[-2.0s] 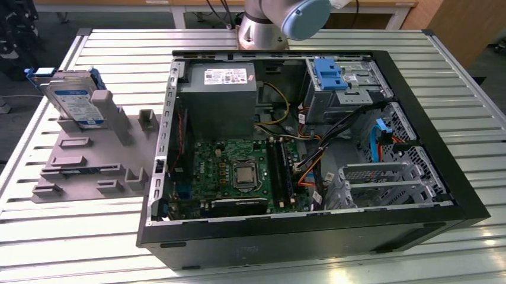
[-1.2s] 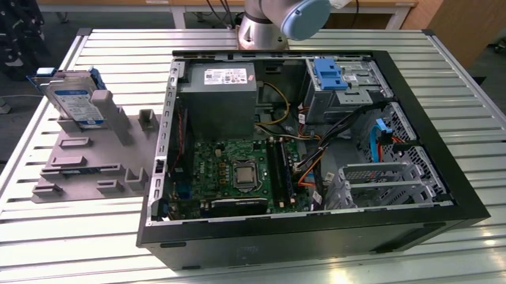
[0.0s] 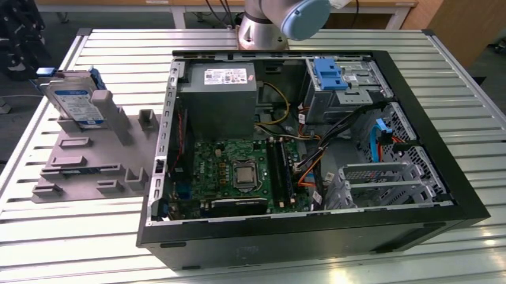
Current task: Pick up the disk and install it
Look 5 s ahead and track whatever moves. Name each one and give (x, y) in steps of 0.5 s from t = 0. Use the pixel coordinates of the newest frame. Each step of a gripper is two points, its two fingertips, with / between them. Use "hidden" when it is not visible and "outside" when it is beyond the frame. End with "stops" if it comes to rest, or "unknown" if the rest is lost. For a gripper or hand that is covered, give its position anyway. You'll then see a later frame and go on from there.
gripper: (48, 62)/(36, 80) (49, 64)/(37, 82) (51, 67)/(39, 84) (53, 69)/(41, 87) (54, 71)/(43, 89) (56, 74)/(44, 92) (56, 75)/(46, 91) (56, 76)/(47, 91) (57, 78)/(49, 93) stops

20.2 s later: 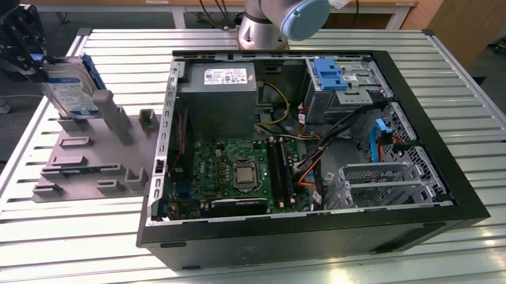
gripper: (50, 73)/(45, 83) (49, 72)/(44, 81) (48, 70)/(43, 80) (47, 69)/(42, 79) (47, 68)/(41, 78) (46, 68)/(41, 78) (46, 67)/(40, 77) stops

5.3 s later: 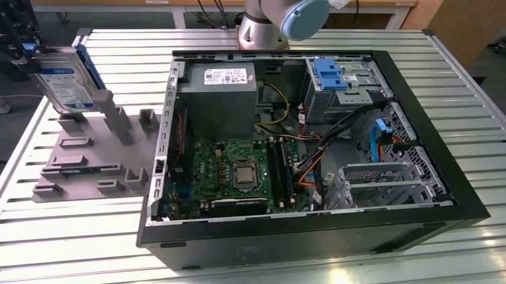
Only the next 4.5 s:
hard disk in blue caddy: (67, 80) (67, 79) (66, 78) (66, 77) (66, 77) (65, 75) (64, 74) stops
gripper: (43, 64)/(37, 74) (43, 63)/(37, 73) (42, 62)/(36, 72) (42, 61)/(36, 71) (41, 60)/(35, 70) (39, 58)/(33, 68) (38, 57)/(32, 67) (37, 55)/(31, 65) stops

